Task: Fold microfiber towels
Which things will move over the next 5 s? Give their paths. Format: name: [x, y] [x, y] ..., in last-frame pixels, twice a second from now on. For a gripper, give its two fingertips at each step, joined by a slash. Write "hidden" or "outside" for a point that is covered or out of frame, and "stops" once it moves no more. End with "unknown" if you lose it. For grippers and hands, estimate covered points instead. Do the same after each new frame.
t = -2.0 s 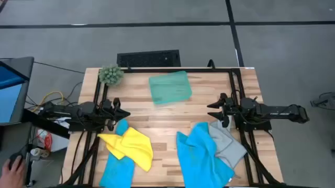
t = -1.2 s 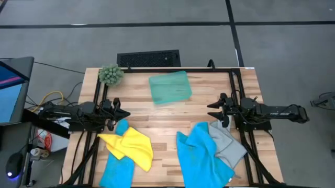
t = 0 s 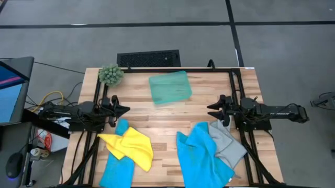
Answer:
robot's left gripper: [130, 108]/[130, 108] [125, 95]/[126, 95] [126, 97]/[124, 102] [131, 117]/[131, 123] [129, 129]/[129, 136] [129, 128]/[129, 136] [129, 129]/[129, 136] [129, 129]/[129, 136] [129, 128]/[129, 135] [131, 133]/[130, 141] [128, 140]/[126, 147]
robot's right gripper: [207, 113]/[207, 107] [208, 107]/[208, 101] [209, 96]/[211, 89] [189, 115]/[190, 107] [164, 134]/[163, 125] [152, 160]/[150, 151] [143, 177]/[141, 168] [147, 174]/[145, 164] [150, 169]/[149, 163] [152, 169]/[152, 168] [154, 169]/[153, 168]

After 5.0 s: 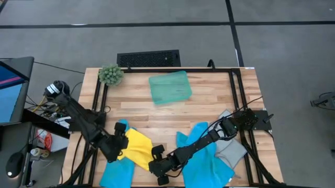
yellow microfiber towel: [131, 147] [131, 147] [131, 147] [131, 147] [132, 147] [133, 147] [139, 149] [148, 130] [155, 107] [164, 111] [164, 102]
robot's left gripper: [128, 140]/[126, 147] [125, 143]/[123, 150] [127, 144]/[125, 152] [128, 142]/[126, 149] [127, 141]/[126, 145] [129, 144]/[129, 145] [133, 131]/[133, 131] [140, 108]/[140, 108] [142, 91]/[142, 91] [142, 95]/[142, 95] [141, 77]/[141, 77]
robot's right gripper: [154, 169]/[153, 168] [153, 169]/[153, 168] [152, 169]/[152, 168] [152, 169]/[152, 168] [152, 169]/[152, 168] [153, 170]/[153, 169] [167, 159]/[166, 158] [177, 130]/[177, 130] [184, 107]/[184, 106] [189, 116]/[188, 116] [191, 86]/[191, 86]

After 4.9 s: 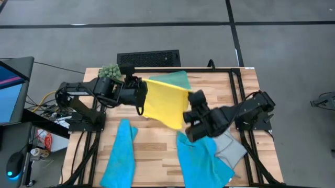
yellow microfiber towel: [164, 103] [165, 98] [162, 126] [160, 132] stops
robot's left gripper: [141, 78]/[141, 78] [140, 91]/[140, 91] [135, 133]/[135, 133] [132, 139]/[132, 139] [133, 140]/[133, 140] [133, 139]/[133, 139] [133, 139]/[133, 139] [133, 139]/[133, 139] [133, 139]/[133, 139] [134, 140]/[134, 140] [135, 146]/[135, 146]
robot's right gripper: [190, 91]/[190, 91] [188, 102]/[188, 101] [181, 150]/[181, 149] [173, 170]/[172, 166] [165, 181]/[167, 171] [157, 179]/[159, 170] [158, 177]/[159, 169] [159, 175]/[160, 169] [161, 170]/[161, 169] [166, 159]/[166, 159] [174, 158]/[174, 158]

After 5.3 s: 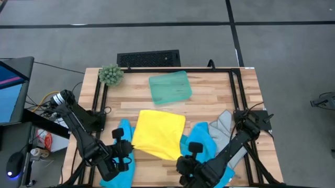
yellow microfiber towel: [159, 134] [157, 137] [155, 145] [156, 141] [155, 138] [155, 135] stops
robot's left gripper: [136, 146]/[136, 146] [132, 154]/[132, 154] [131, 168]/[131, 168] [131, 149]/[131, 149] [130, 135]/[130, 135] [131, 128]/[131, 128] [133, 126]/[133, 126] [133, 125]/[133, 125] [133, 120]/[135, 124] [131, 130]/[132, 136] [133, 149]/[132, 154]
robot's right gripper: [181, 156]/[181, 156] [183, 164]/[183, 164] [180, 175]/[180, 175] [179, 149]/[179, 149] [180, 132]/[180, 132] [179, 126]/[179, 126] [179, 123]/[179, 123] [179, 123]/[180, 122] [179, 122]/[179, 120] [177, 139]/[177, 134] [173, 151]/[173, 146]

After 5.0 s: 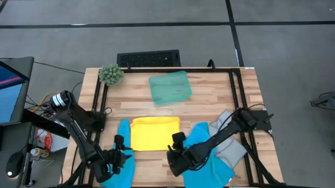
yellow microfiber towel: [155, 134] [155, 134] [155, 134] [155, 134] [156, 134] [156, 134] [155, 130] [155, 127] [155, 125] [155, 123] [156, 122]
robot's left gripper: [133, 149]/[132, 154] [133, 149]/[132, 154] [133, 149]/[132, 154] [134, 146]/[132, 151] [134, 145]/[134, 145] [134, 144]/[134, 144] [132, 135]/[132, 135] [131, 126]/[131, 126] [133, 122]/[133, 122] [136, 118]/[136, 118] [136, 112]/[137, 116]
robot's right gripper: [173, 151]/[173, 146] [174, 153]/[173, 147] [177, 151]/[177, 145] [177, 151]/[177, 145] [178, 149]/[178, 146] [176, 147]/[176, 146] [176, 136]/[176, 136] [177, 121]/[177, 121] [177, 116]/[177, 116] [179, 115]/[179, 114] [179, 114]/[179, 112]

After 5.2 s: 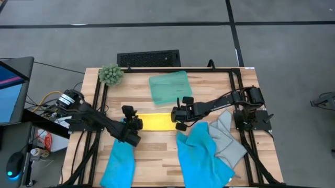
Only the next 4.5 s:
yellow microfiber towel: [156, 122] [156, 122] [156, 122] [157, 122] [159, 122] [165, 123] [167, 124] [167, 124] [164, 125] [159, 126]
robot's left gripper: [137, 110]/[138, 115] [139, 114]/[140, 119] [140, 117]/[141, 121] [141, 118]/[142, 121] [144, 120]/[144, 124] [150, 123]/[151, 126] [152, 126]/[153, 127] [152, 126]/[153, 128] [153, 126]/[154, 128] [155, 126]/[156, 128]
robot's right gripper: [179, 115]/[180, 111] [180, 112]/[185, 107] [177, 120]/[183, 116] [175, 123]/[180, 119] [176, 123]/[181, 120] [186, 122]/[191, 118] [187, 122]/[192, 119] [184, 121]/[185, 121] [170, 121]/[171, 121] [161, 122]/[161, 122]

